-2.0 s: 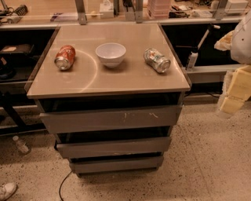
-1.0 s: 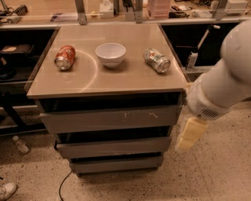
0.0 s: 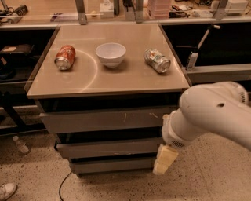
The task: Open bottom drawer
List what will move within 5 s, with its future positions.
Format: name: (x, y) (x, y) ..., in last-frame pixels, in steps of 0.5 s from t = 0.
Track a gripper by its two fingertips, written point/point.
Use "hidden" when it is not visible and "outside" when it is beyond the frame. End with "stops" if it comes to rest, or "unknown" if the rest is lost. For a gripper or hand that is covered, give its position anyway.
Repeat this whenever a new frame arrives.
robot gripper with yellow fingers: (158, 173)/(164, 117) (149, 181)/(158, 130) (140, 190)/(151, 143) (133, 197)/(146, 154) (127, 199)/(142, 162) (125, 199)/(140, 167) (124, 199)/(138, 168) (123, 198)/(136, 166) (122, 194)/(135, 163) (122, 187)/(135, 159) (122, 185)/(135, 157)

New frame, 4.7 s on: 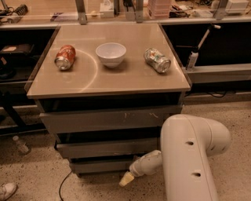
gray drawer: (116, 163) (116, 163) (116, 163) (116, 163) (116, 163) (116, 165) (116, 168) (116, 170) stops
robot gripper with yellow fingers: (122, 185)/(135, 157) (121, 184)/(135, 157) (121, 181)/(135, 155) (119, 183)/(133, 156) (116, 185)/(131, 157) (117, 188)/(131, 159) (120, 194)/(134, 165) (124, 199)/(138, 170) (123, 198)/(137, 169) (120, 196)/(134, 167) (119, 197)/(131, 169)

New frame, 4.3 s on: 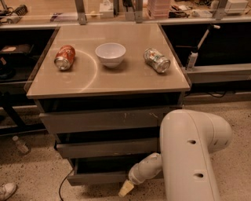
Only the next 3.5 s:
gray drawer: (116, 170) (116, 171) (116, 172) (116, 174) (117, 176) (118, 181) (118, 184) (118, 185)
robot gripper with yellow fingers: (121, 195)/(135, 166) (119, 197)/(132, 168) (118, 198)/(129, 171) (117, 199)/(128, 175) (118, 199)/(129, 179) (122, 199)/(132, 187) (125, 199)/(135, 193) (128, 199)/(137, 197)

